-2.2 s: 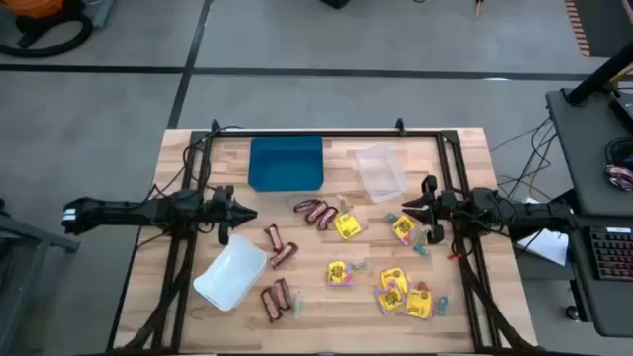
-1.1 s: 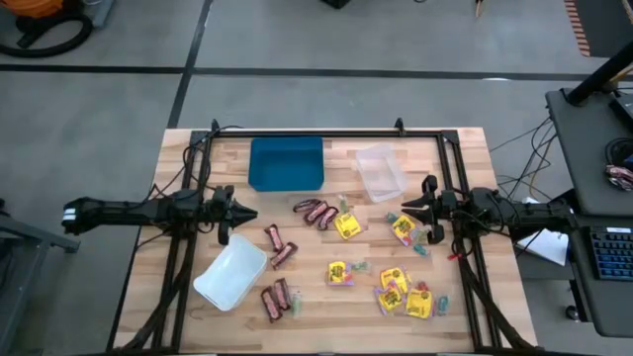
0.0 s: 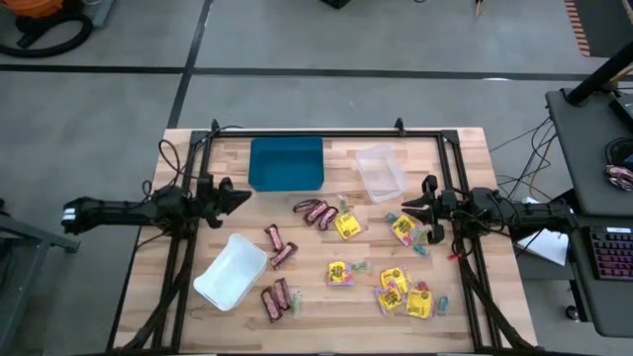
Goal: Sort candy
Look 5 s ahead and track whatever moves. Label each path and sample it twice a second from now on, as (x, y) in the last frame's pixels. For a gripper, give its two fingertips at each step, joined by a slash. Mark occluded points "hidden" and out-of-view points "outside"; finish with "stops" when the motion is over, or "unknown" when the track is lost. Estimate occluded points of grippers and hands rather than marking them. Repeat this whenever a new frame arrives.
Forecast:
brown wrapped chocolate bar: (274, 237) (274, 237) (274, 237) (274, 237) (274, 237) (275, 238) (277, 238) (280, 237) (289, 210) (295, 169) (287, 157)
robot's left gripper: (253, 194)/(253, 195) (266, 209)/(266, 211) (271, 227)/(271, 229) (280, 223)/(278, 233) (279, 226)/(276, 237) (277, 230)/(273, 240) (276, 232)/(272, 241) (275, 236)/(274, 237) (286, 224)/(286, 224) (288, 147)/(289, 147) (278, 149)/(278, 149)

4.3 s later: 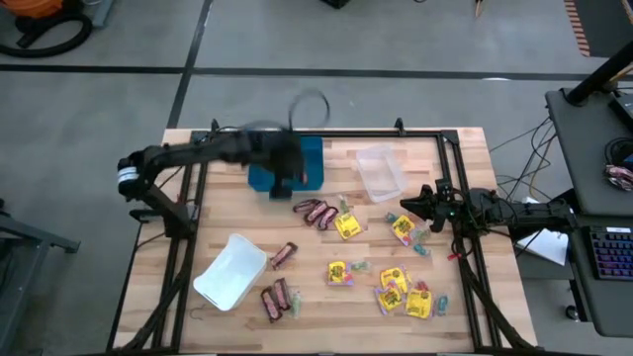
brown wrapped chocolate bar: (299, 174) (290, 162) (282, 149) (274, 158) stops
robot's left gripper: (295, 168)/(295, 168) (278, 148)/(278, 148) (277, 150)/(277, 151) (282, 148)/(284, 151) (304, 194)/(304, 200) (292, 222)/(292, 227) stops
robot's right gripper: (399, 206)/(399, 204) (399, 205)/(399, 204) (399, 205)/(399, 204) (400, 204)/(399, 203) (393, 207)/(394, 206) (399, 211)/(400, 210) (407, 219)/(409, 217) (404, 226)/(412, 220) (400, 229)/(409, 221) (403, 228)/(406, 225) (402, 224)/(402, 224)

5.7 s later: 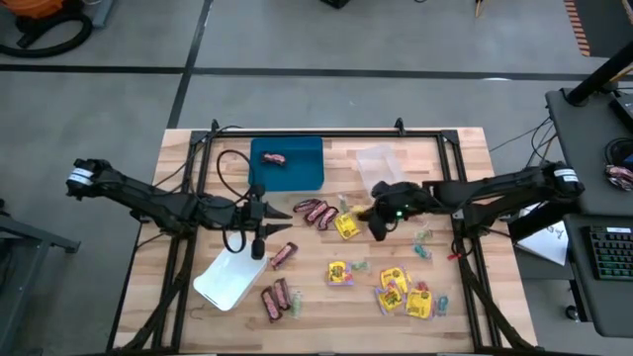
yellow candy packet: (361, 215) (342, 193) (371, 161) (374, 164) (371, 168) stops
robot's left gripper: (292, 219)/(292, 224) (289, 218)/(290, 224) (289, 218)/(290, 224) (290, 219)/(290, 224) (294, 222)/(295, 227) (297, 225)/(298, 231) (300, 227)/(300, 232) stops
robot's right gripper: (355, 217)/(355, 217) (341, 184)/(341, 184) (379, 150)/(379, 150) (373, 161)/(374, 161) (370, 162)/(377, 159) (358, 179)/(364, 173) (362, 232)/(366, 225) (371, 261)/(371, 251) (366, 268)/(367, 259) (364, 270)/(365, 263) (365, 265)/(365, 264)

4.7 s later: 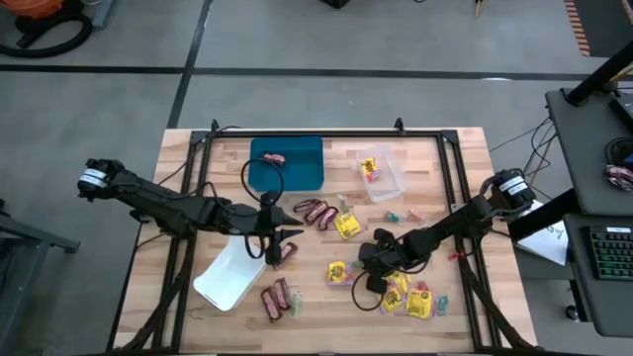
small green wrapped candy: (360, 265) (357, 257) (344, 239) (338, 233) (337, 233) (334, 231) (327, 228) (289, 243) hidden (242, 264) (242, 263)
robot's left gripper: (303, 225)/(304, 230) (305, 224)/(305, 232) (324, 230)/(324, 243) (335, 227)/(336, 239) (335, 232)/(335, 232) (334, 231)/(334, 231) (323, 228)/(323, 228) (276, 243)/(276, 243) (237, 254)/(237, 254) (235, 257)/(236, 260) (236, 254)/(237, 260)
robot's right gripper: (365, 267)/(365, 265) (362, 258)/(362, 258) (349, 236)/(349, 235) (342, 234)/(342, 234) (342, 234)/(342, 234) (342, 234)/(342, 234) (336, 239)/(340, 227) (338, 235)/(343, 220) (336, 228)/(341, 213) (337, 224)/(343, 210) (345, 223)/(353, 213)

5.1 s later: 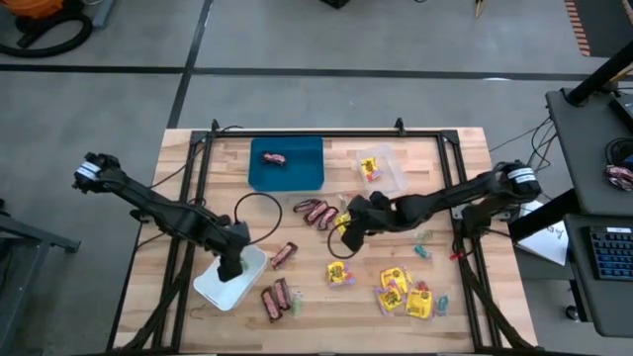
yellow candy packet: (347, 225) hidden hidden hidden hidden (354, 187) (372, 173) (380, 176) (383, 183) stops
robot's left gripper: (238, 253)/(240, 259) (255, 238)/(256, 245) (259, 233)/(260, 240) (260, 230)/(261, 237) (261, 228)/(262, 235) (262, 228)/(263, 236) (262, 229)/(264, 236) (263, 227)/(265, 234) (264, 227)/(265, 234) (270, 225)/(272, 233) (304, 232)/(304, 240)
robot's right gripper: (345, 227)/(353, 216) (345, 233)/(352, 222) (346, 234)/(352, 224) (348, 230)/(348, 230) (349, 227)/(349, 227) (353, 199)/(353, 199) (377, 169)/(377, 169) (380, 171)/(381, 170) (378, 172)/(382, 167) (375, 172)/(379, 167) (374, 200)/(377, 194)

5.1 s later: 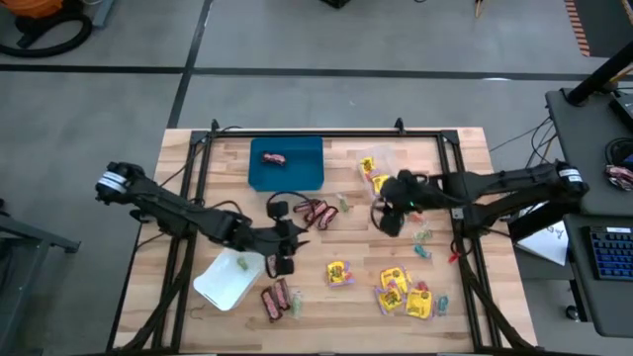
brown wrapped chocolate bar: (327, 219) (327, 219) (327, 219) (327, 219) (327, 219) (330, 220) (332, 218) (289, 175) (273, 162) hidden hidden
robot's left gripper: (308, 233)/(309, 241) (329, 235)/(330, 242) (331, 223)/(333, 230) (327, 217)/(330, 223) (323, 216)/(328, 228) (325, 222)/(326, 224) (327, 220)/(327, 222) (283, 177)/(284, 180) (272, 163)/(274, 165) (272, 162)/(277, 168) (281, 168)/(285, 176)
robot's right gripper: (375, 210)/(378, 203) (375, 238)/(376, 231) (372, 233)/(375, 226) (371, 233)/(374, 226) (371, 233)/(374, 226) (371, 233)/(373, 226) (370, 233)/(373, 226) (370, 231)/(373, 225) (369, 231)/(372, 225) (369, 229)/(372, 224) (372, 240)/(375, 235)

